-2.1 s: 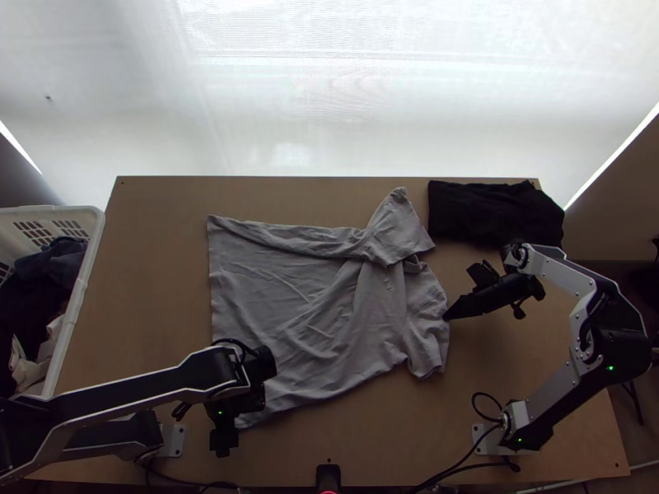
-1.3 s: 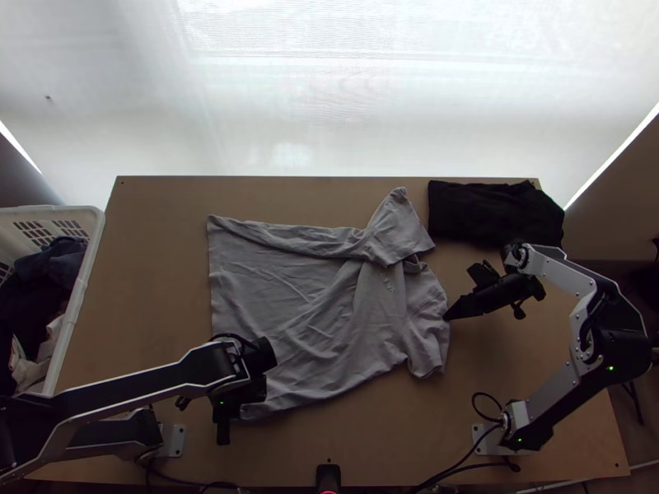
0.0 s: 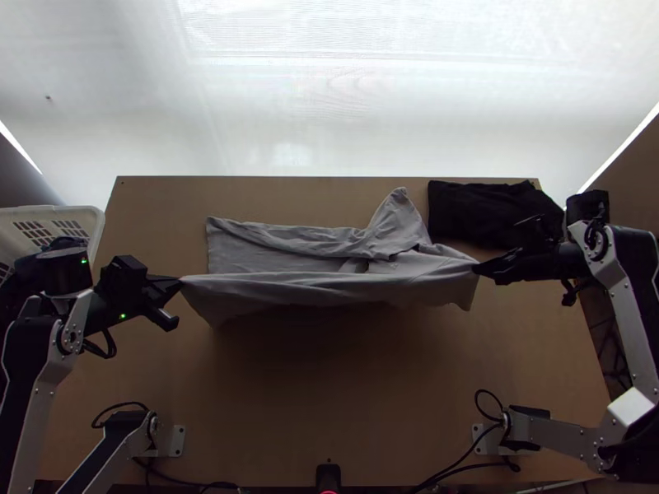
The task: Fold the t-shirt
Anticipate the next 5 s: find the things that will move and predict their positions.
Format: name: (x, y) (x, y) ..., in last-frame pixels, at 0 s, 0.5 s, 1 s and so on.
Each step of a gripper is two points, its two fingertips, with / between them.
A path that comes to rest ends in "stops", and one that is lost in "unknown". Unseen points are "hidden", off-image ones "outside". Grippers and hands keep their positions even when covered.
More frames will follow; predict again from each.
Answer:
gray t-shirt: (334, 269) (338, 241) (350, 228) (357, 311) (367, 365) (360, 369) (340, 350) (337, 320) (336, 310) (336, 321) (339, 329)
robot's left gripper: (185, 283)/(185, 283) (134, 232)/(135, 233) (70, 185)/(71, 185) (25, 216)/(26, 216) (29, 249)/(30, 250) (139, 291)/(139, 291) (176, 267)/(177, 267) (187, 211)/(188, 211) (201, 215)/(201, 215) (201, 249)/(201, 249) (209, 287)/(209, 287)
robot's right gripper: (471, 269)/(471, 269) (510, 211)/(510, 211) (626, 128)/(626, 128) outside outside (550, 257)/(550, 256) (482, 239)/(482, 239) (465, 198)/(465, 198) (457, 196)/(457, 196) (461, 225)/(461, 225) (456, 270)/(456, 270)

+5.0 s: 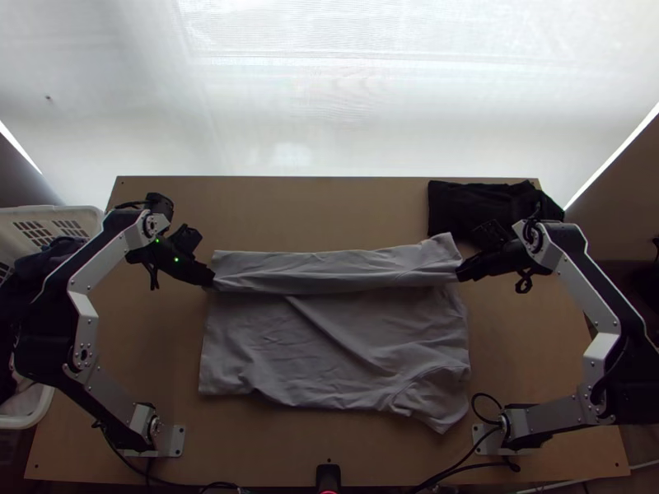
robot's left gripper: (209, 287)/(209, 287) (215, 303)/(215, 303) (203, 297)/(224, 307) (193, 310)/(210, 334) (193, 354)/(208, 378) (190, 343)/(207, 366) (184, 337)/(202, 360) (154, 354)/(176, 368) (175, 373)/(191, 388) (190, 382)/(206, 397) (218, 387)/(219, 390)
robot's right gripper: (456, 270)/(456, 270) (454, 297)/(454, 297) (443, 308)/(467, 296) (449, 366)/(473, 341) (452, 393)/(474, 373) (446, 390)/(464, 374) (453, 381)/(458, 376) (455, 378)/(456, 378) stops

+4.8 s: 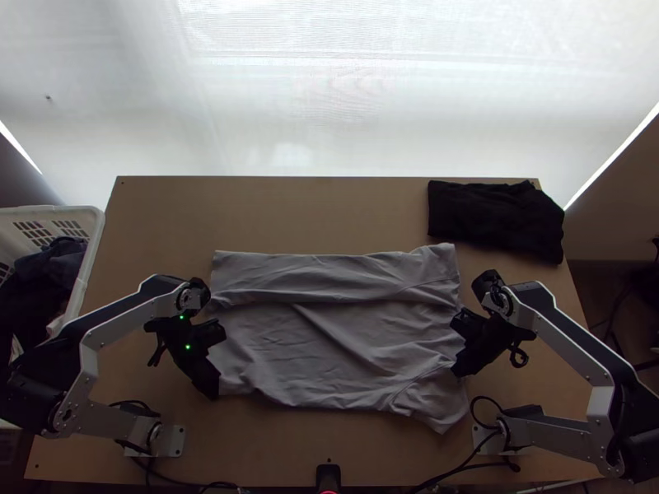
gray t-shirt: (339, 330) (341, 329) (343, 322) (345, 308) (343, 296) (339, 290) stops
robot's left gripper: (204, 389)/(218, 403) (214, 374)/(214, 374) (191, 359)/(191, 359) (206, 324)/(207, 324) (215, 291)/(215, 291) (207, 285)/(207, 285) (209, 288)/(209, 288) (199, 291)/(220, 295) (167, 297)/(192, 299) (182, 313)/(200, 312) (191, 302)/(209, 296)
robot's right gripper: (456, 376)/(456, 376) (460, 377)/(460, 377) (476, 372)/(476, 371) (478, 331)/(478, 331) (475, 299)/(475, 299) (466, 265)/(466, 265) (452, 253)/(452, 253) (444, 259)/(466, 248) (399, 273)/(416, 245) (341, 318)/(340, 281) (323, 322)/(322, 288)

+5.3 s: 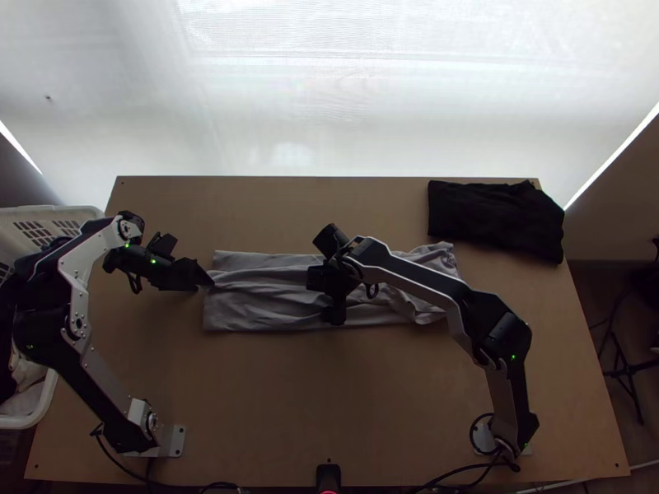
gray t-shirt: (335, 289) (335, 289) (335, 287) (327, 285) (315, 284) (293, 282) (304, 281) (328, 279) (348, 280) (357, 283) (364, 286)
robot's left gripper: (197, 292)/(215, 286) (217, 289)/(234, 286) (240, 294)/(241, 294) (245, 273)/(246, 274) (229, 278)/(230, 278) (189, 276)/(190, 277) (216, 258)/(217, 259) (284, 256)/(286, 257) (341, 267)/(342, 268) (383, 276)/(384, 277) (405, 296)/(407, 299)
robot's right gripper: (321, 321)/(322, 288) (323, 323)/(325, 290) (326, 314)/(330, 283) (334, 307)/(340, 275) (337, 300)/(343, 264) (352, 294)/(361, 256) (364, 294)/(374, 256) (386, 295)/(399, 260) (409, 304)/(427, 271) (423, 313)/(443, 282) (428, 321)/(449, 289)

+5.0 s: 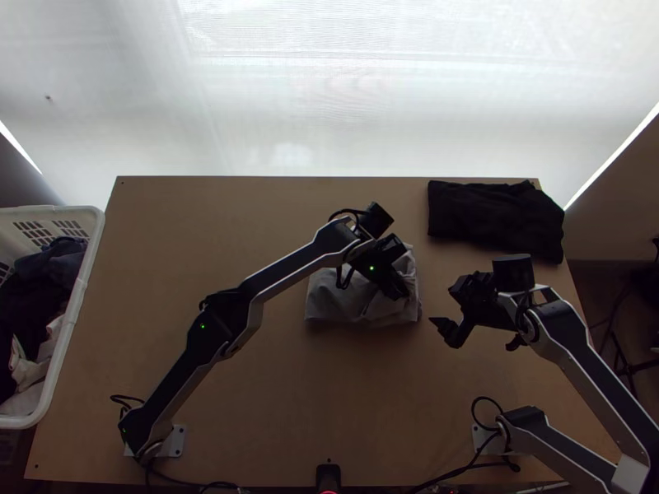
gray t-shirt: (364, 286) (364, 287) (366, 286) (367, 286) (367, 286) (368, 286) (369, 286) (373, 287) stops
robot's left gripper: (405, 296)/(407, 299) (398, 288)/(412, 309) (392, 268)/(405, 291) (336, 243)/(352, 264) (317, 231)/(334, 251) (309, 221)/(327, 241) (310, 221)/(327, 241) (311, 220)/(328, 240) (313, 221)/(329, 241) (300, 265)/(315, 285) (288, 301)/(303, 301)
robot's right gripper: (428, 321)/(449, 289) (427, 321)/(448, 290) (418, 312)/(439, 280) (373, 286)/(387, 250) (364, 265)/(382, 244) (390, 246)/(414, 223) (390, 291)/(409, 266) (409, 253)/(435, 228) (406, 300)/(424, 268) (418, 310)/(432, 275) (421, 304)/(438, 269)

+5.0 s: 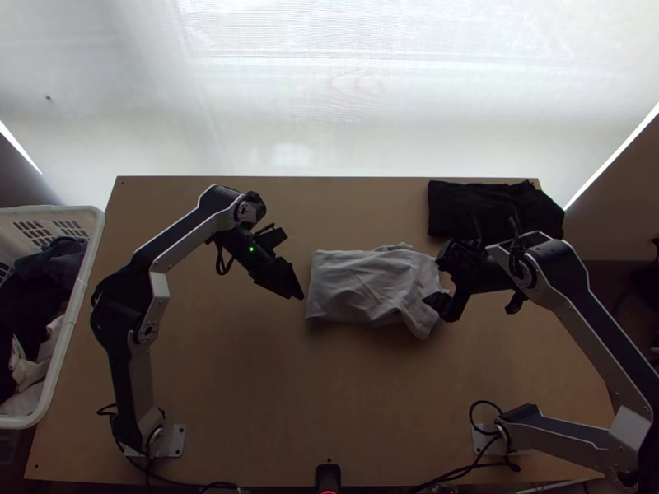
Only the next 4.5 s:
gray t-shirt: (377, 288) (377, 288) (377, 288) (377, 287) (380, 280) (394, 252) (454, 211) (499, 198) (507, 188) (510, 188)
robot's left gripper: (288, 301)/(303, 301) (276, 286)/(291, 292) (269, 275)/(286, 284) (266, 266)/(284, 275) (261, 261)/(279, 270) (260, 258)/(278, 267) (260, 258)/(278, 267) (257, 256)/(275, 265) (251, 253)/(270, 261) (244, 249)/(264, 257)
robot's right gripper: (421, 304)/(438, 269) (407, 334)/(414, 295) (389, 340)/(387, 304) (384, 319)/(384, 287) (384, 282)/(385, 277) (393, 239)/(395, 234) (456, 190)/(460, 185) (513, 180)/(517, 176) (516, 168)/(520, 163) (521, 171)/(525, 167)

